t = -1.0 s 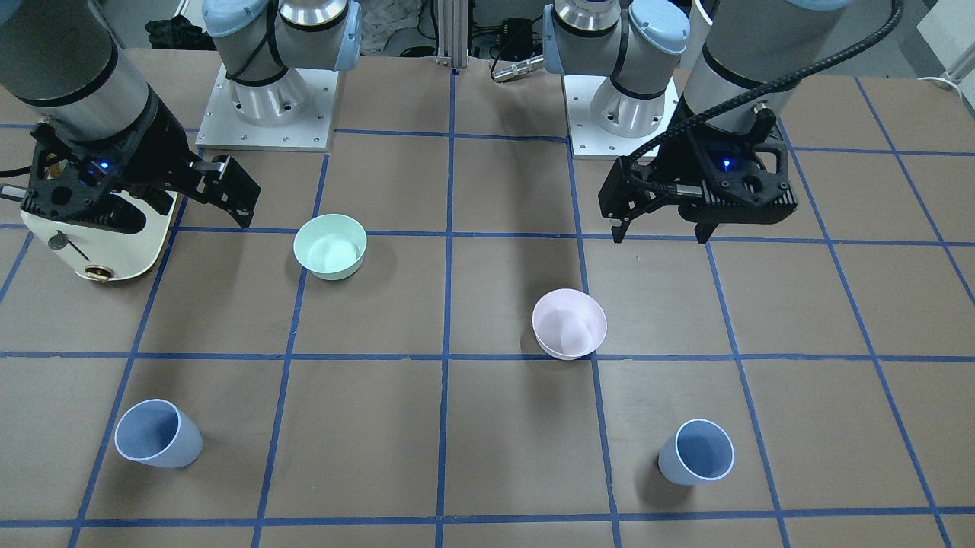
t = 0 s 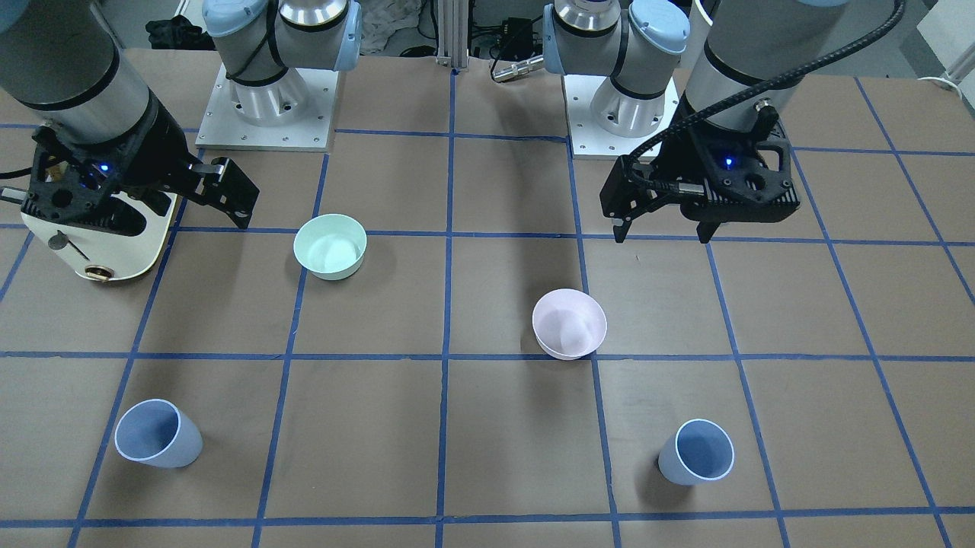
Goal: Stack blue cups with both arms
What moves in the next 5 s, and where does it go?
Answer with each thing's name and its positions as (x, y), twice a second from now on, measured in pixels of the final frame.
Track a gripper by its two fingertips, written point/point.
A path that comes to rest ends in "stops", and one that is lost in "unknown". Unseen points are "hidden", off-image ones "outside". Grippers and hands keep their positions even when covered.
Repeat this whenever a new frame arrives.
blue cup: (696, 452) (696, 452) (696, 452) (696, 452) (696, 452) (606, 444) (511, 421) (451, 394) hidden hidden (437, 396)
blue cup: (158, 434) (158, 434) (158, 434) (158, 434) (158, 434) (158, 434) (158, 434) (158, 434) (158, 434) (224, 410) (290, 386)
robot's left gripper: (695, 240)/(619, 240) (691, 315)/(616, 315) (702, 450)/(633, 444) (710, 465)/(646, 457) (682, 465)/(664, 463) (601, 461)/(597, 461) (443, 416)/(440, 416) (423, 400)/(420, 400) (441, 401)/(409, 404) (520, 352)/(446, 363) (588, 259)/(514, 266)
robot's right gripper: (245, 222)/(171, 210) (245, 227)/(171, 214) (238, 245)/(164, 233) (225, 303)/(152, 291) (161, 381)/(91, 366) (139, 429)/(74, 416) (146, 427)/(82, 415) (159, 422)/(99, 412) (147, 424)/(128, 421) (127, 424)/(124, 424) (233, 386)/(229, 385)

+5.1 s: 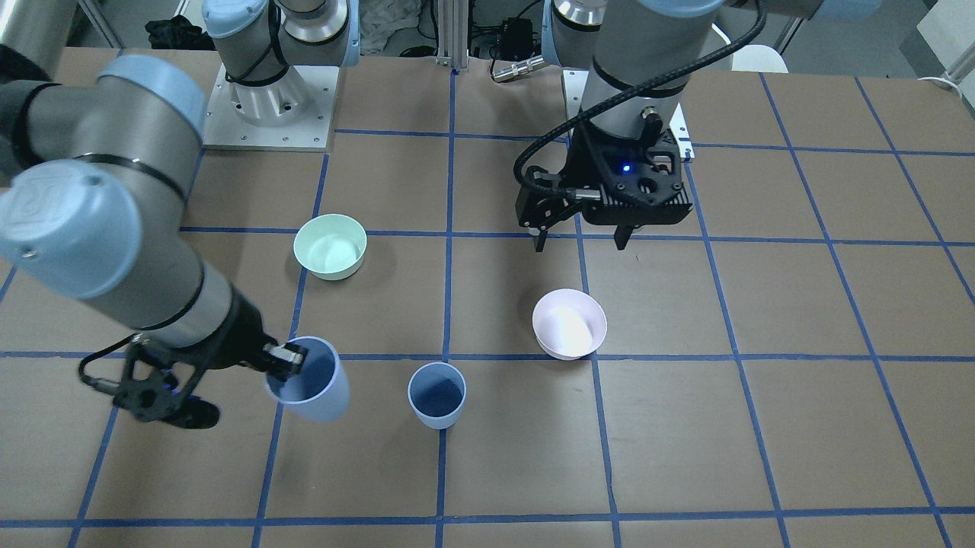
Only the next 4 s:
blue cup: (309, 379) (415, 348) (432, 355) (436, 369) (436, 378) stops
robot's left gripper: (611, 247)/(537, 250) (658, 240)/(583, 237) (661, 240)/(586, 237) (662, 240)/(586, 237) (661, 238)/(586, 235) stops
robot's right gripper: (282, 371)/(278, 370) (397, 334)/(394, 333) (414, 345)/(411, 344) (413, 350)/(410, 349) (424, 357)/(395, 347) (381, 354)/(311, 339) (269, 288)/(190, 282) (262, 226)/(187, 220) (268, 205)/(195, 201)

